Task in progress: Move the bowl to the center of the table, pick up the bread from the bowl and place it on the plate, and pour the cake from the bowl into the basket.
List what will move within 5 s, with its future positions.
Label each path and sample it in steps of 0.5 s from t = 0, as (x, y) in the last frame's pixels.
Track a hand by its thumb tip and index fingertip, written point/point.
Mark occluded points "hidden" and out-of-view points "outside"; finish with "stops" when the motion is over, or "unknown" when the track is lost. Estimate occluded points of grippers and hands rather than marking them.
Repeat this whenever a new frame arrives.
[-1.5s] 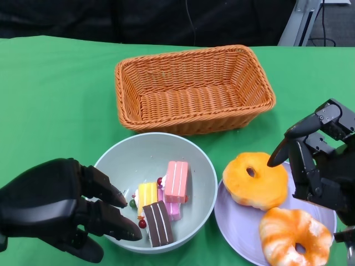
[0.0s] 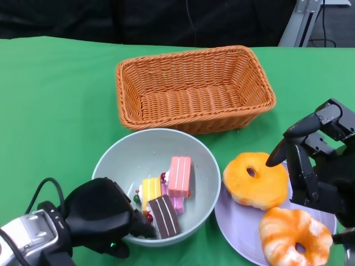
pale blue bowl: (156, 187) (159, 175) (162, 162) (169, 141) (192, 89) (221, 60) (243, 47) (240, 40) (226, 41) (223, 42) (223, 35)
chocolate cake slice: (163, 217) (163, 204) (163, 191) (163, 180) hidden hidden hidden hidden hidden (179, 92) (183, 107)
pink cake slice: (179, 176) (186, 166) (193, 155) (198, 146) hidden hidden hidden hidden hidden hidden (189, 83)
yellow cake slice: (150, 194) (154, 182) (158, 170) (161, 160) hidden hidden hidden hidden hidden hidden hidden
purple cake slice: (172, 198) (178, 189) (184, 180) (188, 173) hidden hidden hidden hidden hidden hidden hidden
left robot hand: (127, 254)/(155, 234) (126, 241)/(147, 221) (125, 228)/(139, 207) (130, 204)/(138, 180) (163, 137)/(167, 98) (199, 100)/(203, 55) (232, 82)/(232, 38) (240, 63)/(228, 24) (227, 46)/(203, 18) (217, 32)/(188, 17) (206, 11)/(178, 21)
right robot hand: (267, 165)/(284, 135) (263, 169)/(276, 139) (259, 174)/(268, 144) (253, 182)/(258, 151) (240, 205)/(237, 173) (232, 219)/(225, 186) (229, 225)/(221, 193) (228, 227)/(220, 195) stops

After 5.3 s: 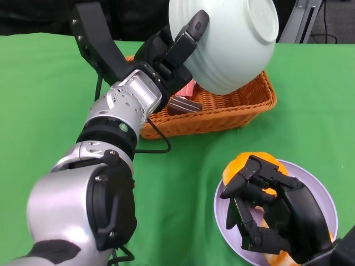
pale blue bowl: (224, 37) (222, 35) (220, 34) (226, 31) (231, 20) (233, 12) (230, 25) (195, 34) (153, 91) (145, 155) (144, 168)
left robot hand: (205, 11)/(177, 21) (200, 8)/(175, 21) (199, 8)/(173, 21) (207, 6)/(179, 13) (216, 4)/(186, 5) (217, 22)/(196, 5) (203, 68)/(207, 17) (168, 95)/(177, 65) (121, 155)/(134, 146) (98, 206)/(106, 204) (98, 217)/(107, 215)
right robot hand: (227, 229)/(220, 197) (227, 229)/(220, 197) (227, 229)/(220, 197) (227, 230)/(220, 198) (227, 230)/(221, 198) (229, 229)/(222, 198) (231, 227)/(225, 196) (232, 225)/(226, 193) (233, 225)/(227, 193) (234, 226)/(227, 194) (235, 227)/(229, 195)

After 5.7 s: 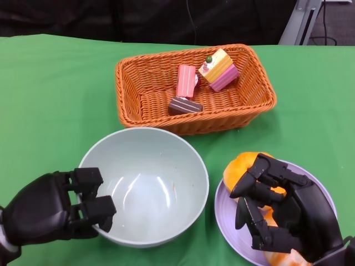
pale blue bowl: (143, 187) (140, 180) (138, 173) (137, 168) (137, 167) stops
chocolate cake slice: (185, 107) (185, 107) (184, 105) (181, 102) stops
left robot hand: (99, 233)/(108, 231) (103, 230)/(111, 227) (104, 224)/(114, 221) (103, 218)/(117, 213) (102, 219)/(123, 207) (106, 214)/(129, 201) (116, 203)/(138, 194) (127, 192)/(146, 188) (139, 200)/(149, 207) (151, 213)/(151, 232) (159, 221)/(153, 247)
right robot hand: (237, 229)/(230, 197) (236, 229)/(230, 197) (236, 229)/(229, 197) (236, 229)/(229, 197) (235, 229)/(228, 197) (235, 230)/(228, 197) (234, 230)/(228, 198) (234, 230)/(227, 198) (233, 235)/(225, 202) (231, 240)/(223, 207) (230, 244)/(221, 210)

